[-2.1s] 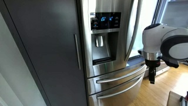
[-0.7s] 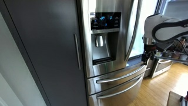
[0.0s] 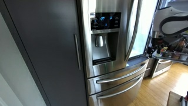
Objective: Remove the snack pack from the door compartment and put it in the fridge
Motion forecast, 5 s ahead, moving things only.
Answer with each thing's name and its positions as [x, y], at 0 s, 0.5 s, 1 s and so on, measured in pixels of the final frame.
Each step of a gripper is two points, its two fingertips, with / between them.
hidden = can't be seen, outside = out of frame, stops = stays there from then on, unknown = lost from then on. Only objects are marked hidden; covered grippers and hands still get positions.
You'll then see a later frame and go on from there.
gripper: [158, 53]/[150, 57] [168, 46]/[159, 49] [171, 40]/[161, 44] [178, 27]/[168, 30] [178, 26]/[167, 29] [181, 22]/[169, 23] [183, 20]/[171, 21] [182, 22]/[170, 23] [179, 24]/[167, 25] [178, 25]/[167, 26] [179, 26]/[167, 26]

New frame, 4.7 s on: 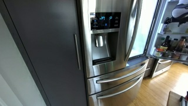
snack pack: [167, 29] [167, 29] [167, 29] [168, 29] [169, 28] [171, 28] [172, 27] [173, 22] [173, 19] [168, 18] [160, 20]
gripper: [178, 26]/[167, 26] [180, 26]/[168, 27] [179, 28]/[168, 29] [173, 29]/[169, 29] [171, 28]/[171, 28] [172, 24]/[172, 25] [173, 24]/[173, 24] [177, 19]/[177, 19] [177, 15]/[177, 15] [172, 13]/[172, 13] [162, 15]/[162, 15]

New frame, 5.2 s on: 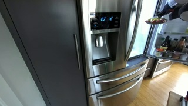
snack pack: [156, 21] [157, 21] [146, 31] [142, 40] [140, 42] [140, 43] [137, 44] [133, 46] hidden hidden hidden
gripper: [159, 17]/[159, 17] [160, 17]/[160, 17] [148, 27]/[148, 27] [143, 37]/[143, 37] [142, 39]/[142, 39] [142, 39]/[142, 39] [139, 42]/[139, 42] [133, 44]/[133, 44] [131, 44]/[131, 44] [131, 43]/[128, 42] [135, 42]/[129, 39]

